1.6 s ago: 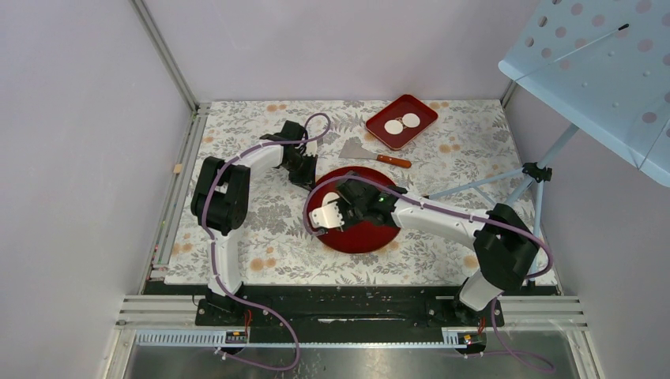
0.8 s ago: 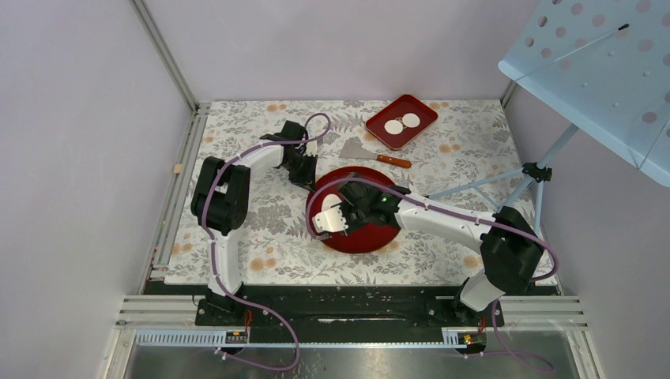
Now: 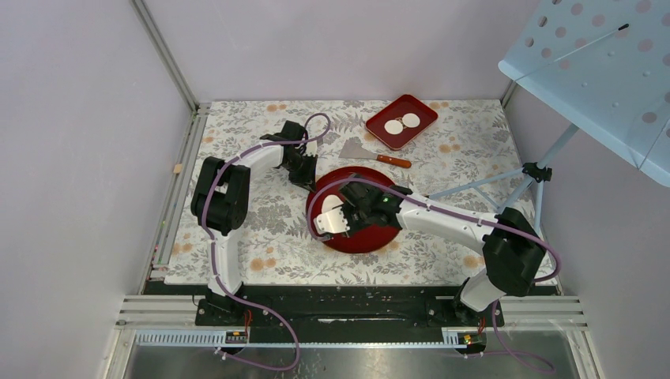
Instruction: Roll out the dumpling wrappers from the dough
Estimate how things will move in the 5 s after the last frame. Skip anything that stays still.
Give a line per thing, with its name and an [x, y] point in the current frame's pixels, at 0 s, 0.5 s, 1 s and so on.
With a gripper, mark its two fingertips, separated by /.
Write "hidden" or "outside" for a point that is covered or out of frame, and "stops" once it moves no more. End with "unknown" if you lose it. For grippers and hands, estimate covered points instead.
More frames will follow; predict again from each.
robot's right gripper: [359, 222]/[356, 214] [365, 230]/[362, 221] [354, 216]/[353, 206] [343, 204]/[342, 195] [356, 220]/[352, 211] [359, 225]/[356, 216] [362, 228]/[358, 219] [369, 230]/[367, 221] [349, 200]/[352, 191] [353, 213]/[355, 203] [356, 219]/[357, 210]

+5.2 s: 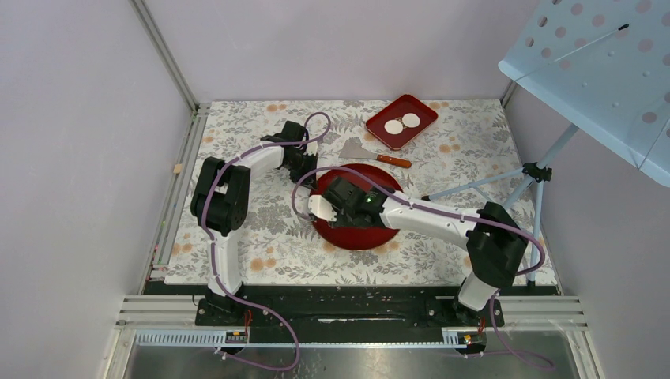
robot's right gripper: [357, 221]/[357, 211] [359, 226]/[359, 216] [360, 229]/[359, 220] [361, 231]/[360, 221] [363, 233]/[362, 223] [365, 237]/[363, 227] [371, 243]/[368, 233] [357, 224]/[355, 214] [351, 227]/[349, 218] [367, 237]/[363, 229] [376, 241]/[372, 233]

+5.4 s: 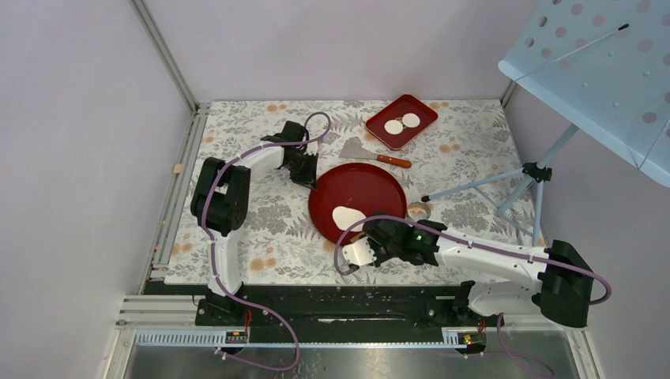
wooden dough roller: [361, 240] hidden [353, 208] [352, 205] [353, 201] [351, 223] [347, 226] [342, 214] [336, 204] [341, 200] [347, 215]
robot's right gripper: [385, 242]/[382, 233] [368, 221]/[368, 210] [361, 223]/[361, 214] [357, 214]/[358, 205] [359, 202]/[360, 193] [362, 229]/[361, 219] [363, 233]/[362, 224] [355, 224]/[354, 215] [346, 213]/[345, 204] [353, 205]/[353, 196] [364, 221]/[363, 212]

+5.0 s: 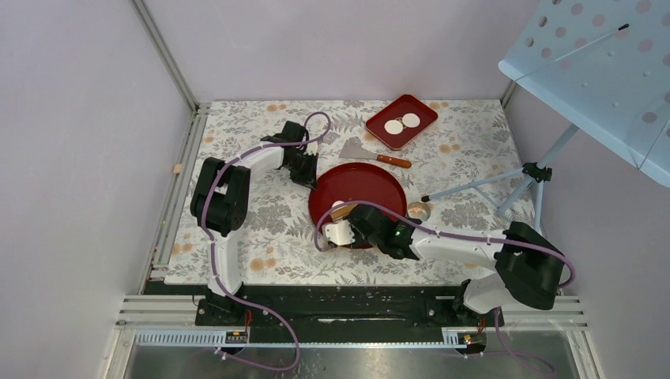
wooden dough roller: [348, 217] [355, 229] [361, 231] [381, 216] [416, 213] [450, 222] [452, 198] [458, 174] [463, 162] stops
robot's right gripper: [365, 222]/[364, 213] [375, 236]/[374, 227] [380, 241]/[378, 231] [394, 217]/[395, 208] [431, 219]/[433, 209] [460, 240]/[463, 231] [447, 252]/[455, 226] [421, 230]/[433, 204] [410, 212]/[423, 188] [414, 219]/[428, 197] [414, 216]/[428, 194]

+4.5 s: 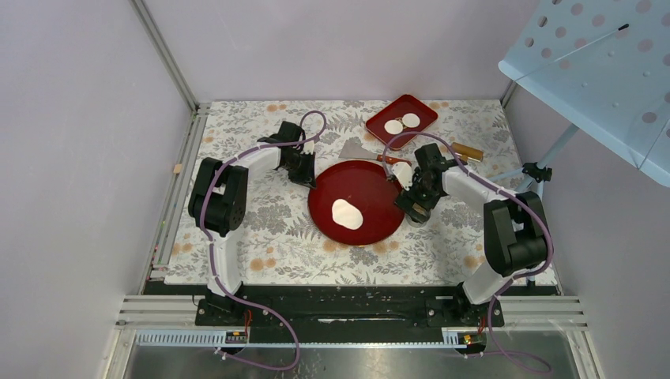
metal ring cutter: [419, 211] [418, 214] [418, 214] [417, 208] [416, 202] [378, 204] [351, 211] stops
robot's right gripper: [414, 220]/[428, 198] [413, 214]/[427, 193] [409, 217]/[423, 196] [411, 223]/[423, 204] [414, 219]/[426, 202] [373, 211]/[380, 188] [346, 216]/[353, 194] [344, 220]/[352, 199] stops

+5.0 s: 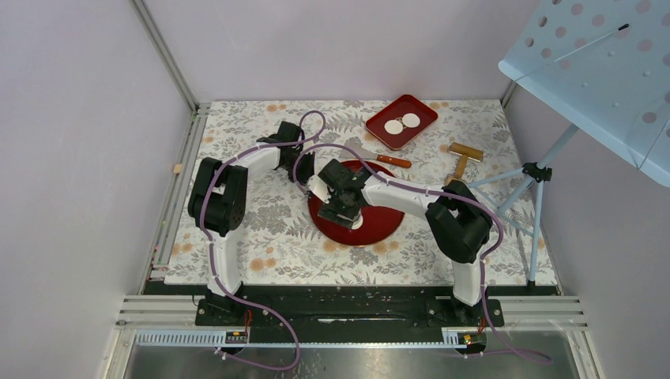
robot's right gripper: [344, 224]/[352, 203] [344, 224]/[352, 204] [344, 224]/[352, 205] [344, 224]/[352, 206] [343, 223]/[354, 206] [349, 230]/[361, 207] [349, 222]/[351, 195] [355, 229]/[346, 202] [354, 228]/[343, 203] [354, 228]/[343, 202] [350, 222]/[340, 196]

